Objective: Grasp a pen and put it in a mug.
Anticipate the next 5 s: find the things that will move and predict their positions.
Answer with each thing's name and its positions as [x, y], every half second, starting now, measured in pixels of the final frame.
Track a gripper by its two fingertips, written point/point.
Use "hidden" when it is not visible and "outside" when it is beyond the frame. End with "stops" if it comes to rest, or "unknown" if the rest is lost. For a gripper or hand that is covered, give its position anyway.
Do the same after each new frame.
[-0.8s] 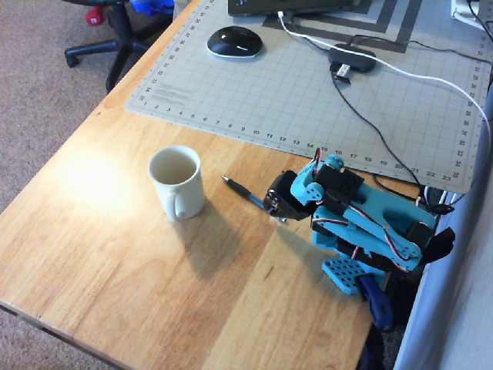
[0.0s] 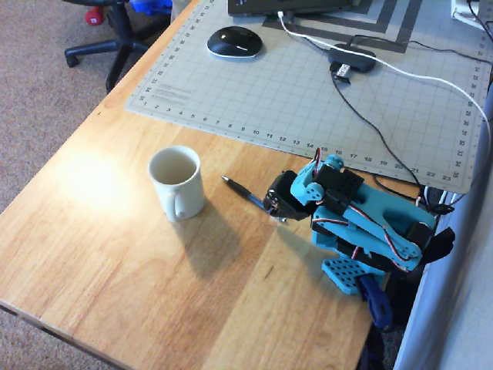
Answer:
blue and black pen: [254, 199] [254, 199] [254, 199] [254, 199] [256, 197] [261, 192] [267, 185] [220, 161] [176, 147] [160, 143] [162, 156]
gripper: [268, 212]/[268, 212] [264, 201]/[260, 195] [249, 196]/[256, 178] [229, 182]/[242, 168] [235, 194]/[247, 180] [233, 193]/[235, 191] [244, 172]/[246, 170] [202, 149]/[204, 147] [156, 124]/[158, 122] [149, 119]/[151, 116] [159, 110]/[161, 108]

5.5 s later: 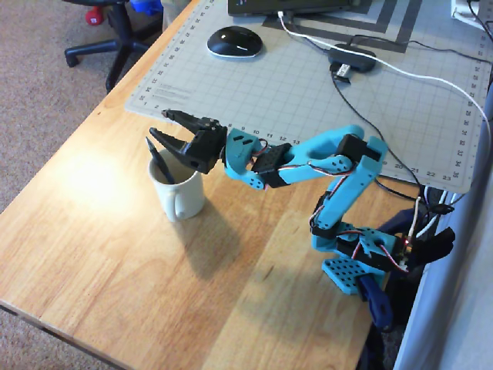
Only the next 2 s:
blue and black pen: [165, 170] [173, 165] [176, 165] [174, 166] [172, 167]
gripper: [150, 128]/[159, 115] [173, 167]/[172, 155] [240, 209]/[231, 202] [263, 232]/[254, 227] [261, 238]/[252, 232]

